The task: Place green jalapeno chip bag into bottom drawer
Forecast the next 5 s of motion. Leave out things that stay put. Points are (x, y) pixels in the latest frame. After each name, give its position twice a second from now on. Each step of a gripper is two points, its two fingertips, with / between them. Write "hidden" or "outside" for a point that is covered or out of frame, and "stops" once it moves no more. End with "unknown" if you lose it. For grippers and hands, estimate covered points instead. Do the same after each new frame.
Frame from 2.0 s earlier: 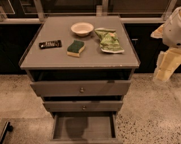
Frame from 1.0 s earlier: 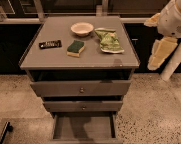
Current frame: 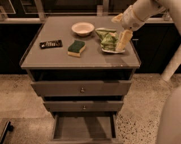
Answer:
green jalapeno chip bag: (109, 41) (109, 41) (109, 41) (109, 41) (108, 42) (107, 42) (107, 39) (101, 40) (104, 49) (107, 58) (110, 73)
robot gripper: (112, 20)/(118, 51) (103, 29)/(108, 54) (102, 33)/(106, 54) (102, 35)/(105, 51) (101, 35)/(104, 49) (101, 33)/(103, 46) (101, 28)/(103, 41) (96, 25)/(96, 42) (100, 34)/(98, 50) (104, 43)/(101, 59) (109, 59)/(104, 73)

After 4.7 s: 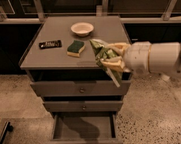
green jalapeno chip bag: (108, 61) (111, 79) (115, 96) (116, 111) (111, 122) (106, 132) (103, 135) (101, 137) (102, 131) (103, 124) (103, 123)
robot gripper: (105, 46)/(102, 62) (110, 66)/(105, 79) (115, 85)/(109, 97) (118, 101)/(110, 111) (113, 114)/(106, 122) (108, 124)/(102, 131) (105, 128)/(99, 134) (103, 131)/(97, 136) (102, 125)/(97, 130) (103, 118)/(98, 122) (103, 116)/(99, 120)

